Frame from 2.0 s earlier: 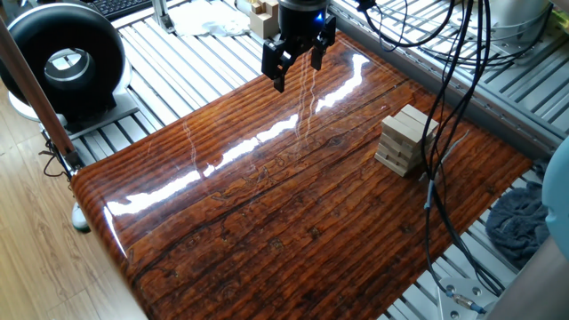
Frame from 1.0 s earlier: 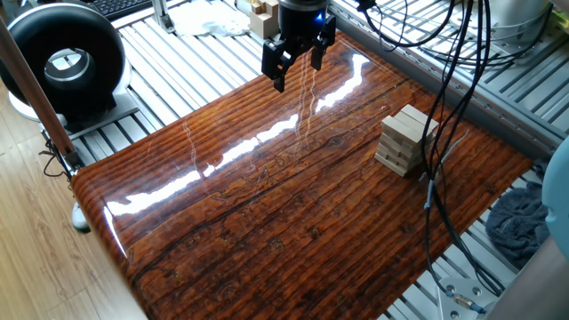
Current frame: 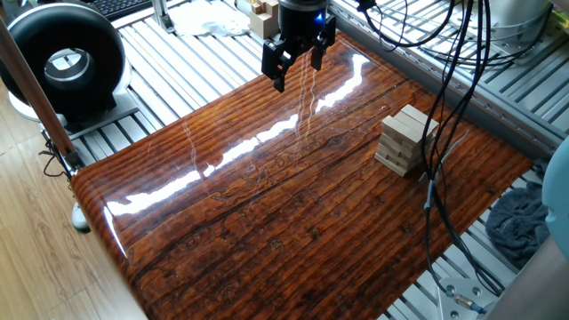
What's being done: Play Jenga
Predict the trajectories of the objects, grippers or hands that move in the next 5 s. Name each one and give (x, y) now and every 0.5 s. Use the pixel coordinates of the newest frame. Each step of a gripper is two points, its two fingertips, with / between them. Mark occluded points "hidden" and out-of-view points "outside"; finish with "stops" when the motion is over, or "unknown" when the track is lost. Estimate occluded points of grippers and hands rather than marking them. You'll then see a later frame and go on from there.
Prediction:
gripper: (282, 89)/(315, 70) (299, 88)/(299, 88) (301, 92)/(301, 92) (305, 86)/(305, 85) (314, 78)/(315, 77) (323, 75)/(323, 75) (325, 73)/(326, 72) (337, 72)/(339, 70) (361, 85)/(365, 82) (374, 93)/(379, 89) (375, 98)/(380, 94)

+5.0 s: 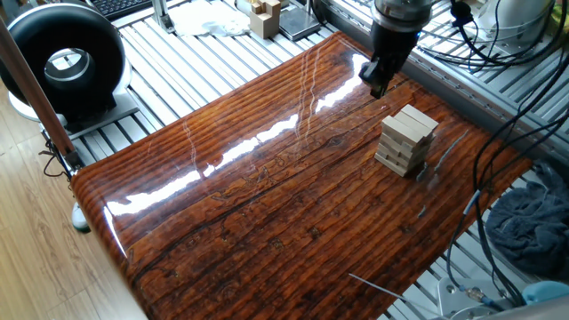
gripper: (375, 97)/(380, 93) (374, 97)/(379, 93) (372, 88)/(378, 84) (369, 84)/(377, 79) (370, 88)/(378, 81) (376, 94)/(382, 85) (374, 98)/(381, 90) (371, 102)/(379, 95) (371, 106)/(380, 98) (366, 110)/(377, 101) (371, 118)/(381, 108)

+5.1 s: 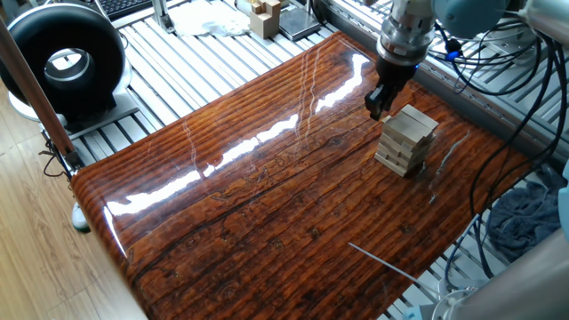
gripper: (373, 119)/(383, 109) (376, 120)/(386, 111) (376, 121)/(385, 112) (377, 122)/(386, 113) (376, 122)/(386, 114) (375, 123)/(385, 115) (377, 125)/(386, 118) (381, 125)/(386, 120) (384, 122)/(385, 121) (380, 119)/(380, 119) (377, 118)/(378, 118)

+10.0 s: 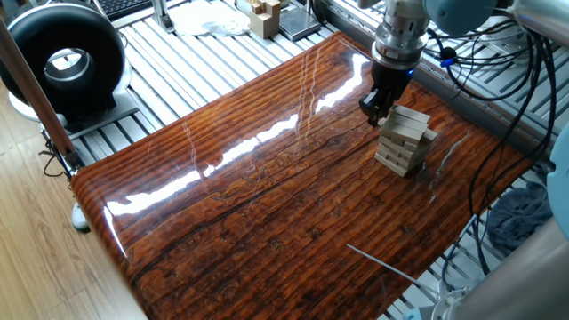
gripper: (376, 122)/(377, 122) (376, 122)/(377, 121) (374, 120)/(375, 120) (370, 120)/(373, 118) (368, 120)/(373, 117) (367, 121)/(372, 117) (369, 120)/(370, 119) (369, 119)/(369, 119) (368, 119)/(368, 118) stops

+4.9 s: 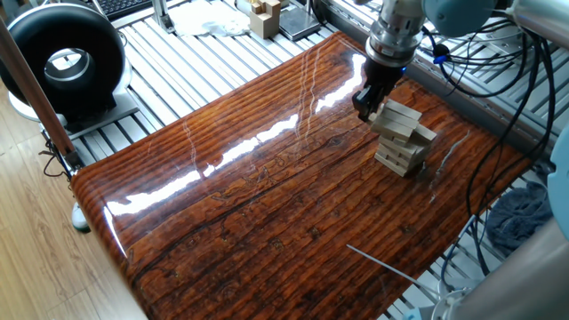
gripper: (366, 116)/(366, 116) (366, 115)/(366, 115) (367, 116)/(367, 116) (370, 118)/(370, 118) (371, 120)/(371, 119) (373, 121)/(373, 121) (375, 122)/(375, 121) (377, 122)/(377, 122) (378, 122)/(379, 122) (379, 123)/(381, 121) (376, 126)/(384, 120)

